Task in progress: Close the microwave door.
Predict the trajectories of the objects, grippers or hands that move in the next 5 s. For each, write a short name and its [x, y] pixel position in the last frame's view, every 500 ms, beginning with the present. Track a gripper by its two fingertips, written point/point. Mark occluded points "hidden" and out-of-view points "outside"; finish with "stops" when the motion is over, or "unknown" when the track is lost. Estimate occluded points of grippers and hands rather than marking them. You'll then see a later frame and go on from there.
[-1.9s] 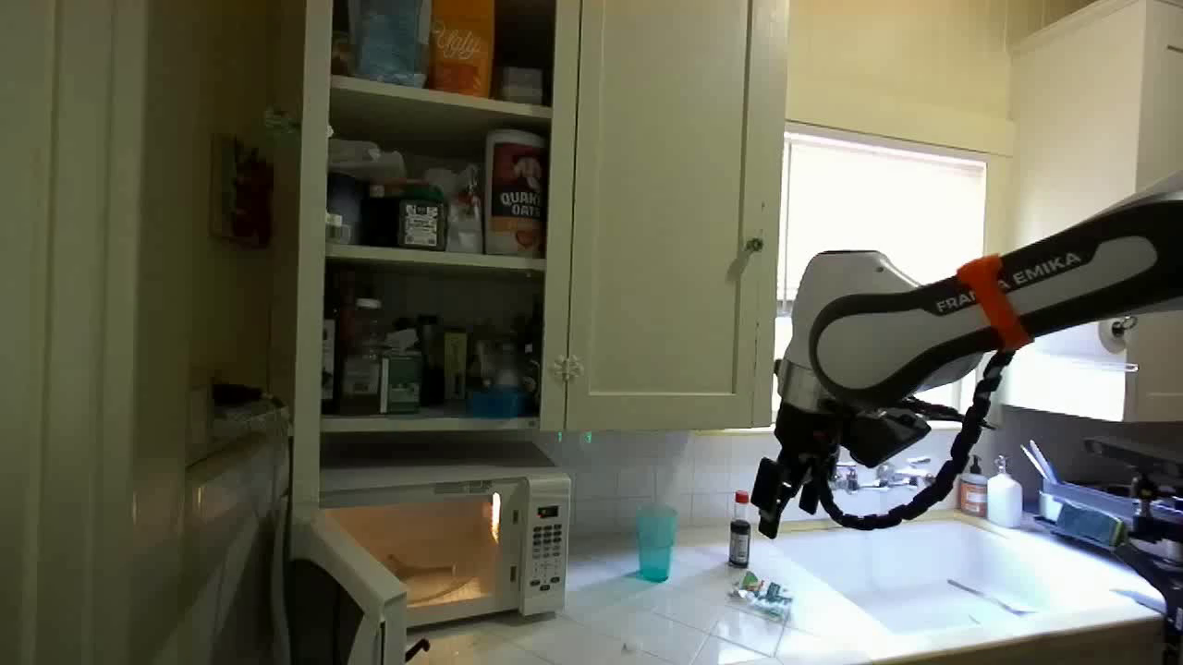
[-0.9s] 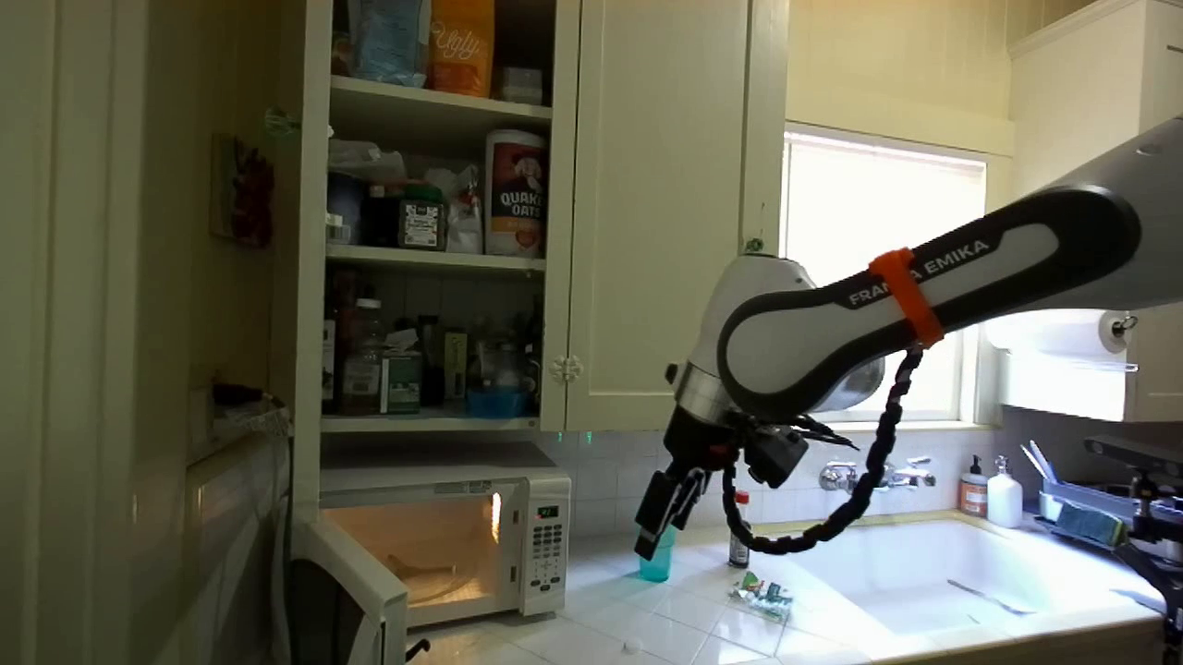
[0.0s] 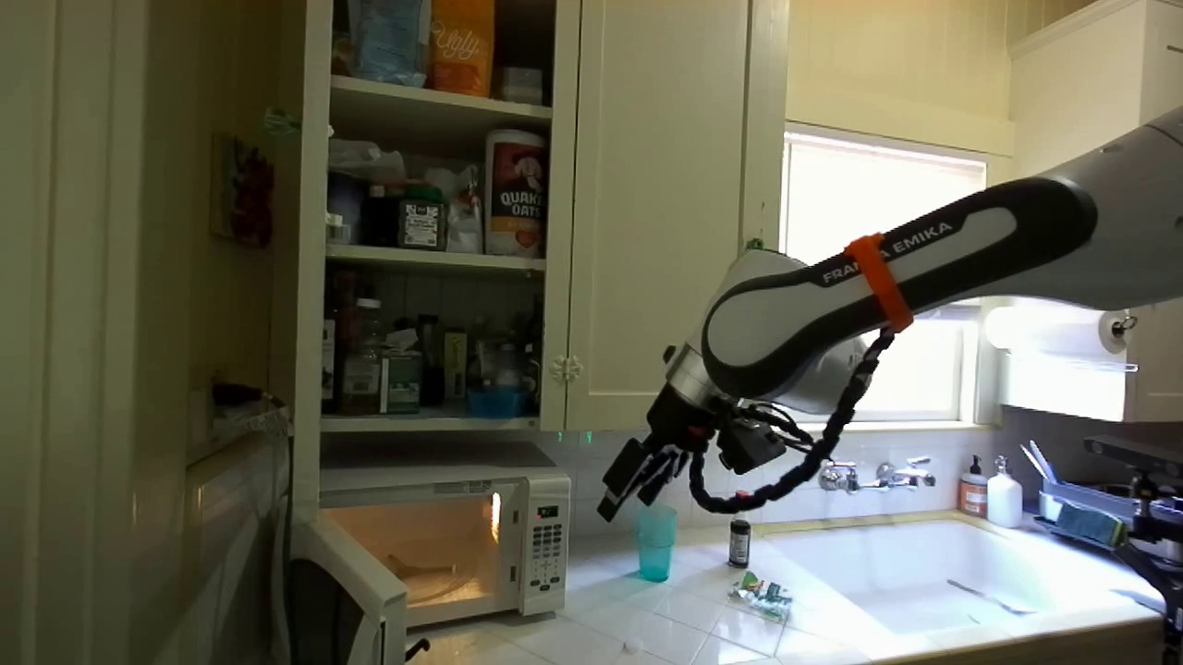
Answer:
white microwave door with oval window: [346, 597] [346, 597] [346, 597] [346, 597] [346, 597] [350, 596] [373, 594] [394, 588] [400, 584] stops
gripper: [643, 502]/[607, 518] [570, 527]/[528, 525] [509, 558]/[464, 558] [474, 549]/[421, 546] [429, 580]/[363, 575] [457, 597]/[382, 600] [517, 579]/[444, 580] [564, 527]/[501, 527] [505, 554]/[436, 552] [513, 559]/[451, 563] [514, 555]/[457, 565]

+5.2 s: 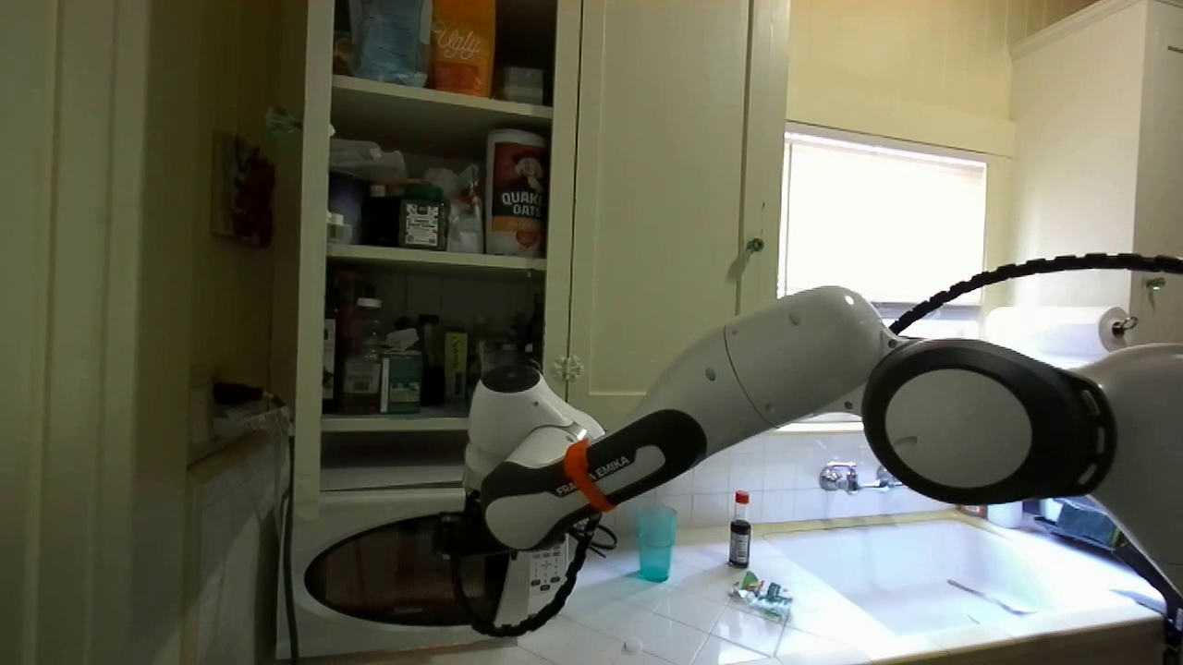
gripper: [512, 553]/[456, 563] [537, 511]/[486, 522] [533, 506]/[486, 522] [535, 503]/[488, 524] [530, 511]/[480, 528] [478, 513]/[423, 522] [461, 532]/[403, 534] [503, 542]/[445, 551] [514, 526]/[459, 534] [525, 508]/[475, 518] [531, 508]/[483, 521]

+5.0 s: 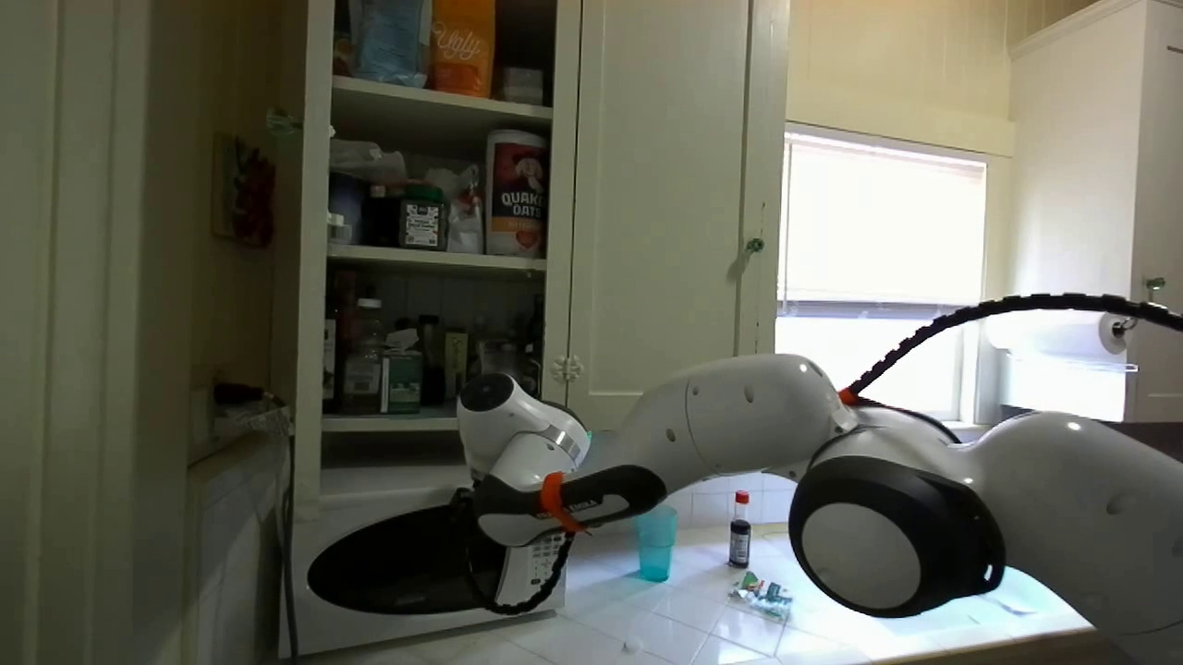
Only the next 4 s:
gripper: [531, 508]/[483, 521] [489, 531]/[434, 543] [478, 564]/[419, 574] [487, 552]/[429, 564] [492, 523]/[440, 541] [486, 519]/[434, 535] [486, 519]/[434, 532] [485, 521]/[433, 533] [456, 528]/[399, 538]

